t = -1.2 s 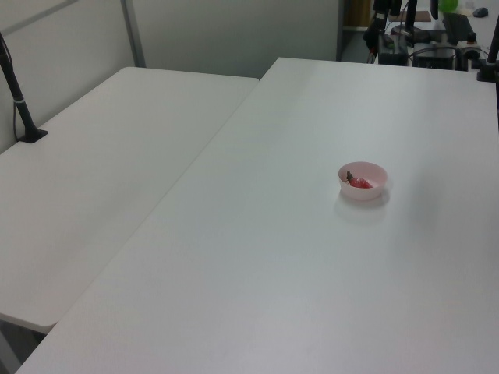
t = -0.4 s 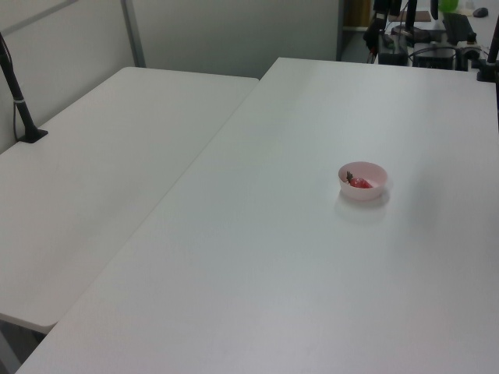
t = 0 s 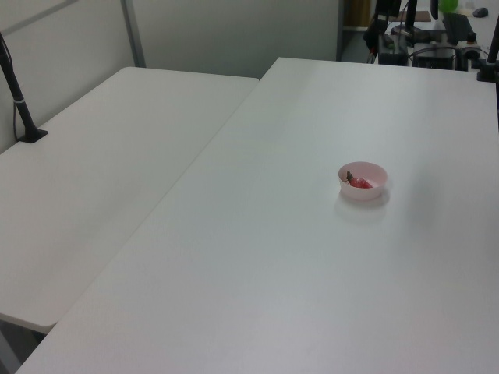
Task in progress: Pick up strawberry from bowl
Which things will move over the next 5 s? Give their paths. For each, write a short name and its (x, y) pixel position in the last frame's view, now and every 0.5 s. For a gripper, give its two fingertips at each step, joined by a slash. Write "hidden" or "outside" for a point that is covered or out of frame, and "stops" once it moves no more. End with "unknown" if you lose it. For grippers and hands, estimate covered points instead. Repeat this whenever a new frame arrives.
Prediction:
red strawberry: (359, 182) (359, 182) (359, 182) (359, 182) (359, 182) (360, 182) (359, 174) (361, 143) (358, 121) (344, 129) (339, 136)
gripper: (393, 17)/(382, 30) (386, 48)/(386, 62) (377, 121)/(362, 134) (370, 167)/(359, 177) (362, 176)/(352, 186) (364, 178)/(353, 192) (358, 178)/(350, 186) (356, 137)/(350, 145) (361, 114)/(357, 121) (342, 131)/(337, 139) (338, 114)/(328, 128)

